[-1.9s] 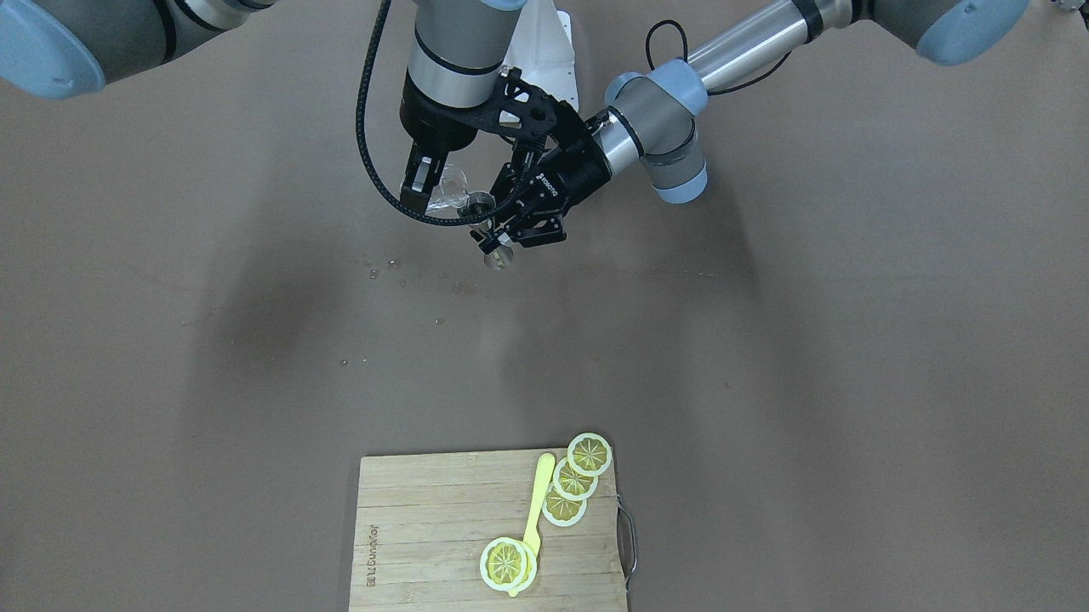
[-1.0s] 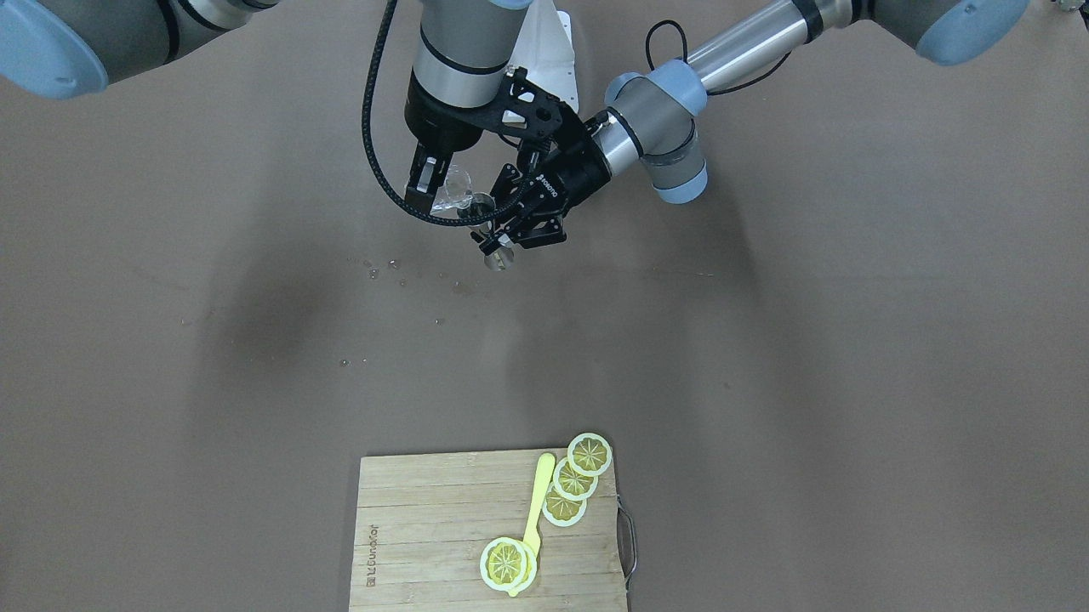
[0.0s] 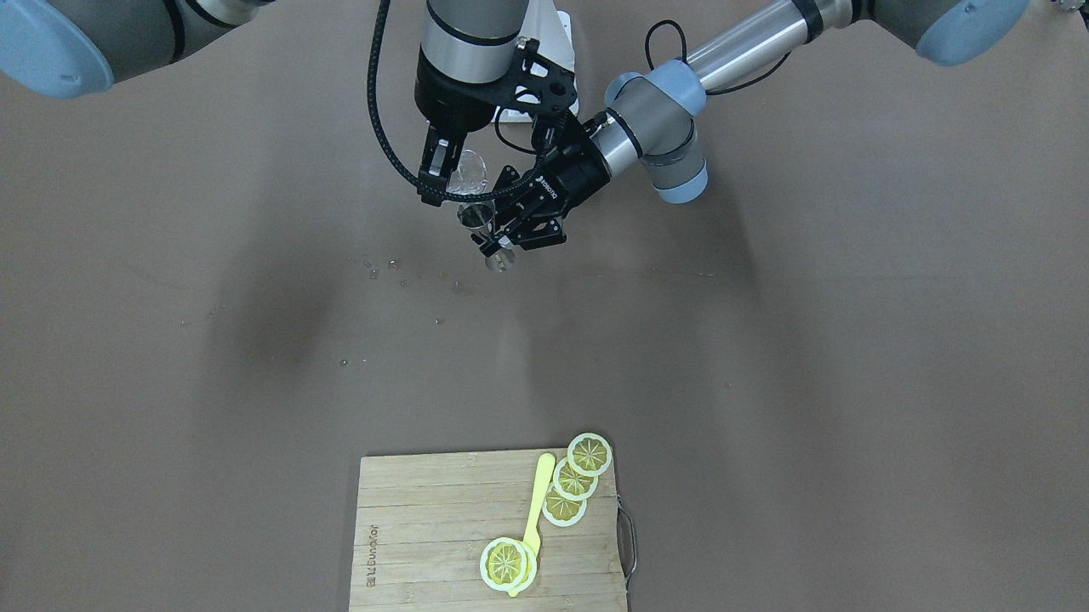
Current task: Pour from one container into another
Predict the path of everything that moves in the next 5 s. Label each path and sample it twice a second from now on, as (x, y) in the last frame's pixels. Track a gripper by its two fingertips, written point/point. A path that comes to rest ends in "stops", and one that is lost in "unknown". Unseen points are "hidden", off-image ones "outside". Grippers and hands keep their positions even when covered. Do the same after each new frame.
clear glass measuring cup: (465, 173) (451, 157) (434, 141) (359, 144) (282, 190) (205, 238) (166, 299) (129, 355) (124, 354) (152, 342) (181, 329)
steel jigger: (488, 233) (494, 237) (503, 243) (549, 274) (606, 294) (663, 313) (726, 340) (789, 366) (866, 389) (826, 363) (784, 336)
robot's left gripper: (481, 254)/(473, 244) (481, 255)/(474, 244) (498, 266)/(490, 256) (544, 299)/(535, 289) (594, 314)/(583, 304) (660, 341)/(647, 332) (719, 367)/(704, 360) (789, 396)/(770, 389) (865, 418)/(846, 416) (837, 392)/(819, 394) (792, 360)/(777, 363)
robot's right gripper: (440, 172)/(430, 204) (439, 158)/(428, 191) (418, 138)/(404, 172) (350, 148)/(333, 182) (281, 182)/(263, 218) (221, 233)/(201, 273) (164, 319)/(147, 362) (154, 341)/(139, 384) (150, 340)/(134, 383) (168, 329)/(150, 367) (210, 316)/(193, 351)

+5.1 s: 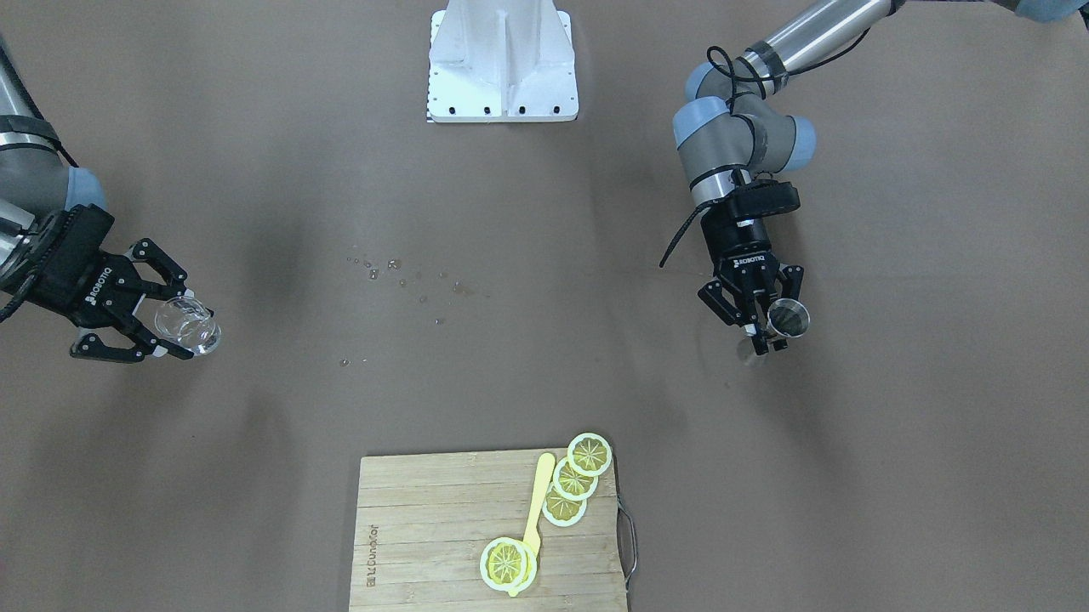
clear glass measuring cup: (187, 326) (167, 336) (185, 342) (207, 348) (240, 344) (266, 340) (272, 340) stops
steel jigger: (774, 330) (756, 313) (748, 309) (742, 306) (729, 311) (719, 315) stops
robot's left gripper: (781, 353)/(767, 356) (762, 334)/(749, 337) (758, 328)/(745, 332) (751, 325)/(738, 329) (733, 331)/(720, 335) (728, 335)/(715, 339) (726, 336)/(713, 340) (725, 336)/(712, 340) (727, 333)/(705, 340) (728, 331)/(701, 339) (731, 326)/(694, 337)
robot's right gripper: (209, 319)/(192, 354) (191, 329)/(174, 363) (192, 325)/(178, 358) (223, 339)/(210, 372) (261, 333)/(252, 364) (274, 327)/(265, 358) (283, 330)/(274, 360) (287, 333)/(278, 364) (284, 319)/(266, 376) (274, 324)/(253, 383) (262, 322)/(240, 384)

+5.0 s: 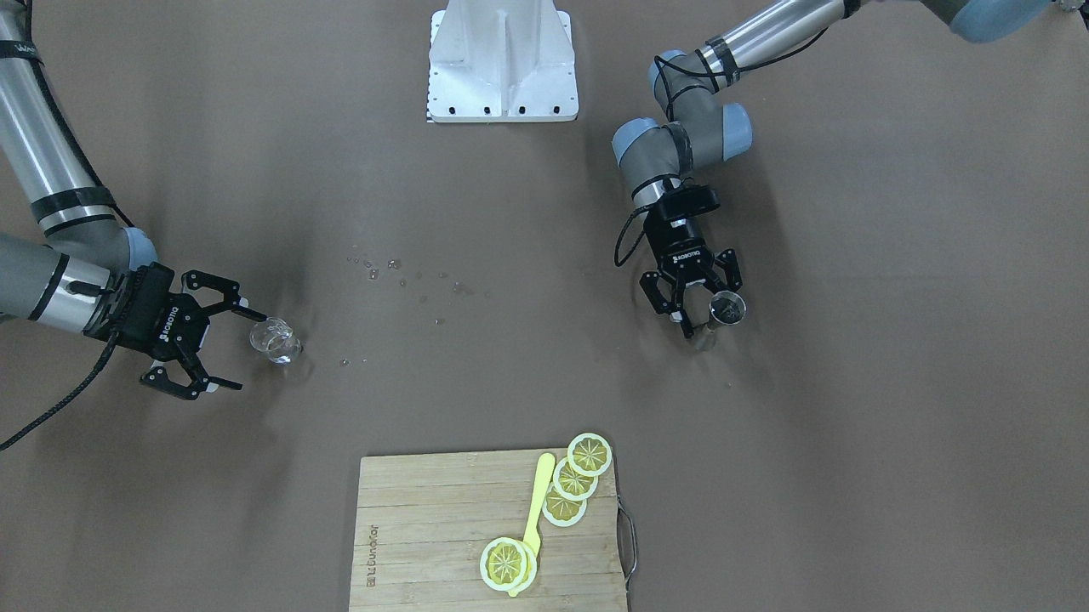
robot's left gripper: (731, 327)/(695, 338) (736, 313)/(680, 329) (738, 291)/(681, 305) (743, 266)/(684, 276) (765, 233)/(703, 240) (772, 216)/(705, 223) (783, 221)/(709, 223) (868, 277)/(782, 267) (955, 332)/(872, 314) (1039, 336)/(971, 328) (1065, 303)/(1009, 305)
robot's right gripper: (263, 322)/(240, 384) (257, 323)/(234, 385) (227, 339)/(197, 402) (189, 380)/(147, 443) (111, 444)/(45, 492) outside outside outside outside outside outside

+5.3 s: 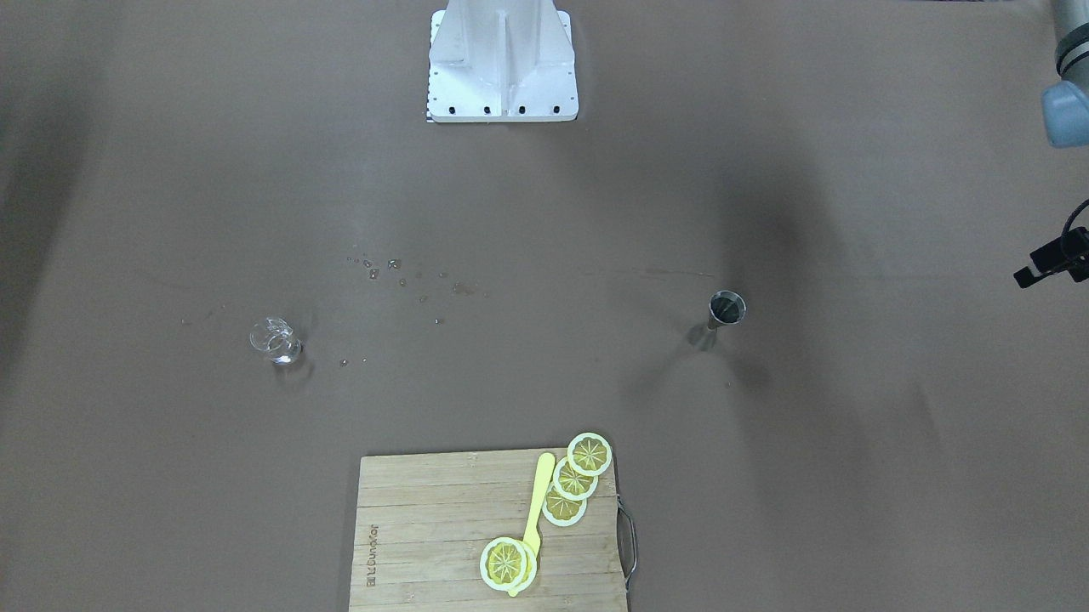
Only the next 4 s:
robot's left gripper: (1070, 277)/(1020, 282) outside/(1058, 258) outside/(1072, 233) outside/(1079, 229) outside stops

